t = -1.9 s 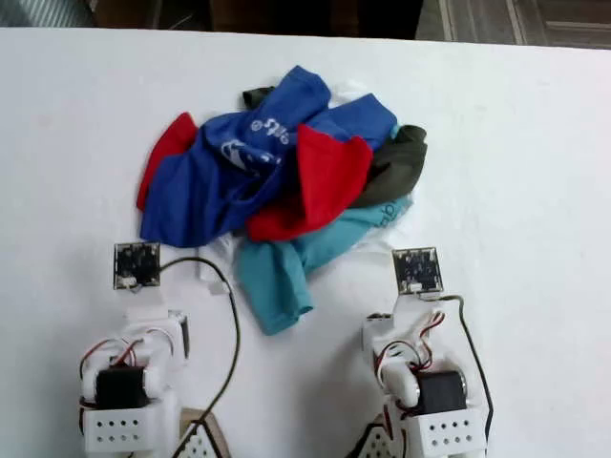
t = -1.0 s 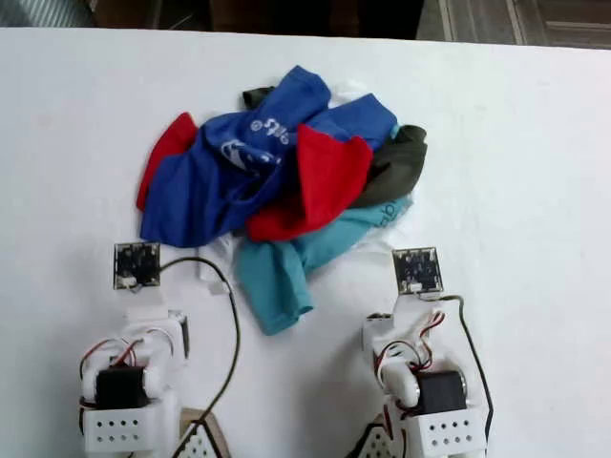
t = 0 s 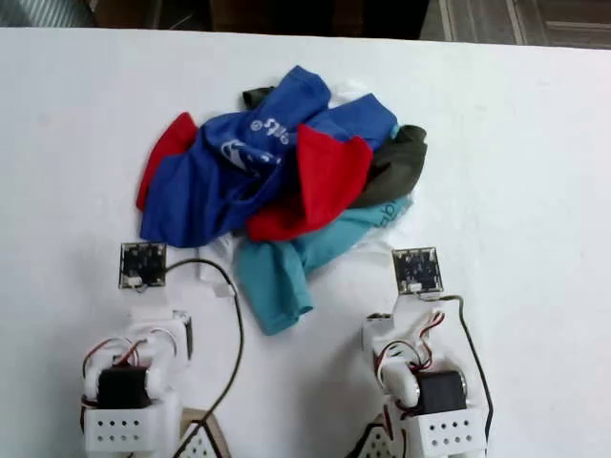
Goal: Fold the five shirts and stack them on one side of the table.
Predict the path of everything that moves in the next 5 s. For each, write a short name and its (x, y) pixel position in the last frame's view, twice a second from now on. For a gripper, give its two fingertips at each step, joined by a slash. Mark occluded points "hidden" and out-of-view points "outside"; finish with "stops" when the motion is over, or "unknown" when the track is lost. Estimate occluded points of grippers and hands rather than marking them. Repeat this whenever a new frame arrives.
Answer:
blue shirt: (254, 158) (254, 158) (254, 158) (254, 158) (254, 158) (256, 159) (259, 160) (137, 142) (55, 167) (20, 221) (6, 243)
red shirt: (272, 181) (272, 181) (272, 181) (272, 181) (272, 181) (271, 185) (269, 190) (129, 194) (49, 219) (33, 257) (27, 272)
teal shirt: (311, 234) (311, 234) (311, 234) (311, 234) (311, 234) (310, 235) (309, 236) (191, 228) (128, 219) (122, 209) (119, 205)
dark olive shirt: (353, 160) (353, 160) (353, 160) (353, 160) (353, 160) (352, 162) (352, 165) (228, 182) (157, 189) (140, 187) (134, 186)
left gripper: (149, 323)/(160, 323) (126, 272)/(141, 268) (91, 283)/(76, 283) (116, 257)/(128, 258) (147, 213)/(180, 218) (196, 194)/(221, 201) (249, 183)/(261, 190) (94, 184)/(105, 187) (22, 178)/(47, 176) (40, 165)/(87, 158) (107, 196)/(166, 199)
right gripper: (393, 320)/(382, 319) (404, 297)/(390, 296) (401, 298)/(390, 304) (467, 256)/(455, 259) (505, 193)/(488, 193) (492, 148)/(472, 147) (469, 109)/(447, 106) (486, 94)/(465, 91) (488, 90)/(468, 87) (474, 88)/(453, 86) (468, 88)/(447, 86)

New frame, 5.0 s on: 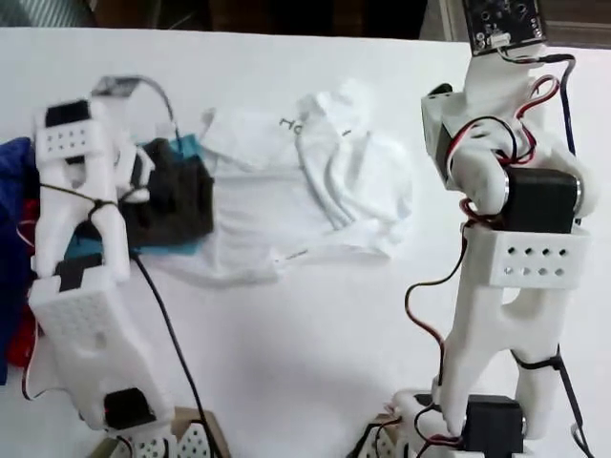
blue shirt: (6, 243) (4, 224) hidden hidden hidden hidden hidden hidden hidden hidden hidden
teal shirt: (119, 205) (107, 202) (10, 218) (24, 216) (33, 215) stops
dark olive shirt: (134, 186) (93, 205) (27, 224) (33, 224) stops
white printed shirt: (288, 189) (288, 189) (288, 189) (288, 189) (288, 189) (288, 189) (289, 188) (300, 188) (325, 189) (351, 191) (374, 212)
left gripper: (107, 196)/(166, 199) (74, 223)/(85, 222) (0, 262)/(0, 246) (0, 233)/(21, 216) (0, 223)/(27, 205) (0, 235)/(16, 216) (0, 229)/(21, 210) (26, 219)/(59, 205) (92, 209)/(139, 206) (158, 198)/(219, 206) (252, 218)/(293, 252)
right gripper: (468, 88)/(447, 86) (468, 88)/(447, 86) (464, 91)/(441, 89) (325, 174)/(305, 185) (235, 239)/(218, 264) (217, 256)/(202, 287) (205, 249)/(194, 268) (235, 243)/(228, 251) (321, 226)/(312, 233) (406, 208)/(396, 216) (473, 250)/(445, 254)

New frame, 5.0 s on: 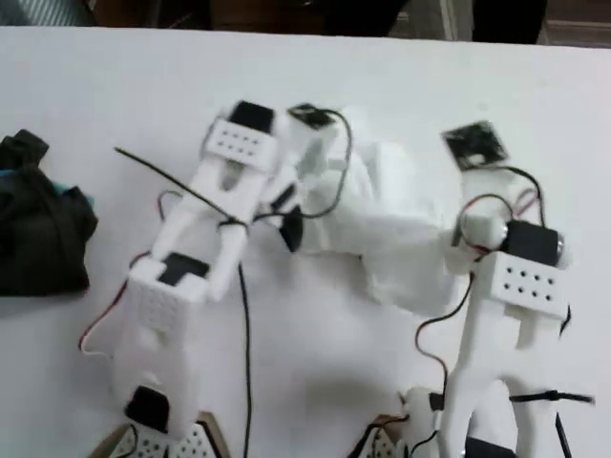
white printed shirt: (374, 212) (377, 218) (376, 217) (373, 216) (370, 216) (371, 216) (372, 217) (364, 216) (320, 219) stops
left gripper: (252, 218)/(293, 252) (278, 227)/(310, 257) (277, 241)/(287, 251) (271, 225)/(292, 239) (269, 215)/(297, 232) (281, 228)/(300, 239) (293, 241)/(302, 247) (240, 211)/(249, 215) (164, 209)/(173, 211) stops
right gripper: (473, 250)/(445, 254) (517, 263)/(485, 257) (494, 263)/(461, 260) (493, 262)/(460, 259) (493, 261)/(459, 259) (493, 261)/(459, 259) (493, 261)/(459, 259) (488, 267)/(454, 265) (424, 263)/(393, 270) (399, 293)/(370, 307) (386, 310)/(361, 326)

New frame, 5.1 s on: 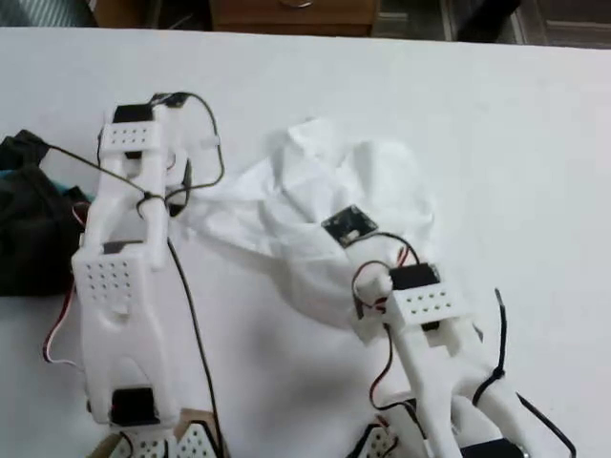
white printed shirt: (322, 219) (322, 219) (320, 210) (316, 200) (309, 188) (305, 203) (320, 219) (332, 219) stops
left gripper: (165, 213)/(176, 215) (165, 213)/(176, 215) (165, 214)/(176, 216) (154, 181)/(167, 182) (137, 126)/(151, 126) (153, 143)/(168, 143) (162, 197)/(203, 200) (208, 177)/(236, 198) (196, 180)/(218, 201) (208, 191)/(231, 213) (215, 188)/(228, 200)
right gripper: (385, 313)/(360, 329) (371, 315)/(362, 322) (377, 283)/(367, 290) (403, 238)/(392, 245) (442, 185)/(429, 191) (449, 165)/(435, 170) (437, 189)/(425, 194) (458, 200)/(445, 204) stops

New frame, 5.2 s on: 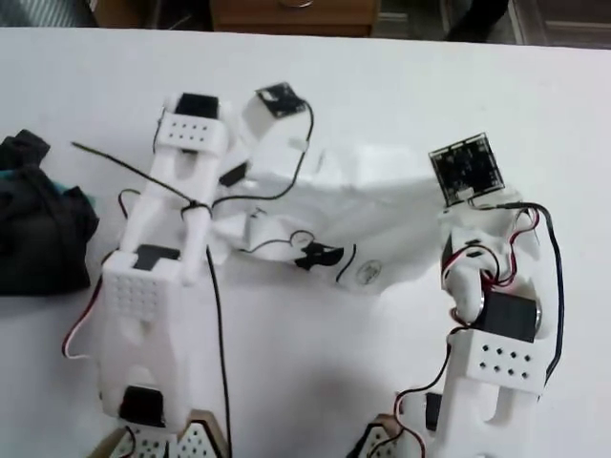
white printed shirt: (330, 217) (325, 198) (320, 149) (320, 210) (317, 258) (320, 256) (323, 252) stops
left gripper: (217, 185)/(224, 192) (199, 156)/(206, 162) (128, 100)/(141, 110) (130, 137)/(142, 147) (158, 240)/(167, 248) (175, 224)/(188, 234) (168, 173)/(203, 176) (167, 177)/(201, 158) (183, 177)/(218, 158) (199, 176)/(235, 158) (204, 170)/(230, 158)
right gripper: (458, 200)/(445, 204) (483, 135)/(468, 138) (554, 93)/(513, 95) (539, 120)/(501, 123) (453, 190)/(440, 193) (459, 192)/(446, 195) (469, 194)/(455, 197) stops

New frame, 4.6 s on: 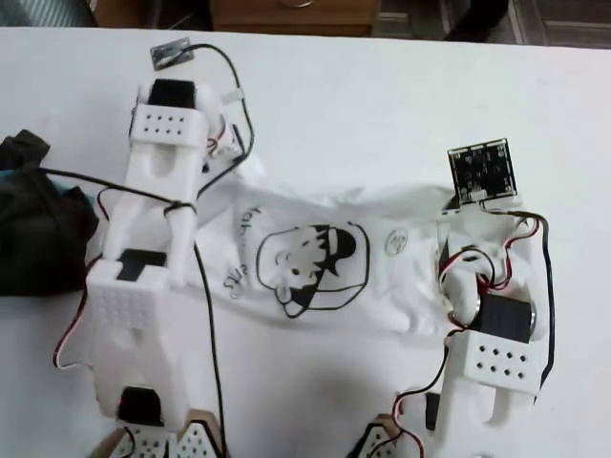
white printed shirt: (323, 252) (323, 250) (323, 247) (326, 203) (332, 171) (324, 214) (312, 273) (323, 292) (316, 233) (314, 183) (308, 179)
left gripper: (202, 176)/(239, 157) (204, 169)/(228, 158) (206, 162)/(218, 159) (182, 120)/(195, 115) (152, 77)/(166, 69) (78, 75)/(92, 66) (34, 146)/(46, 138) (65, 191)/(79, 183) (102, 117)/(119, 107) (140, 67)/(155, 59) (119, 57)/(134, 49)
right gripper: (469, 194)/(455, 197) (469, 194)/(455, 197) (469, 194)/(455, 197) (503, 133)/(486, 136) (540, 95)/(514, 100) (583, 181)/(533, 185) (606, 269)/(562, 266) (605, 250)/(565, 260) (533, 111)/(507, 120) (491, 48)/(476, 49) (500, 63)/(482, 66)

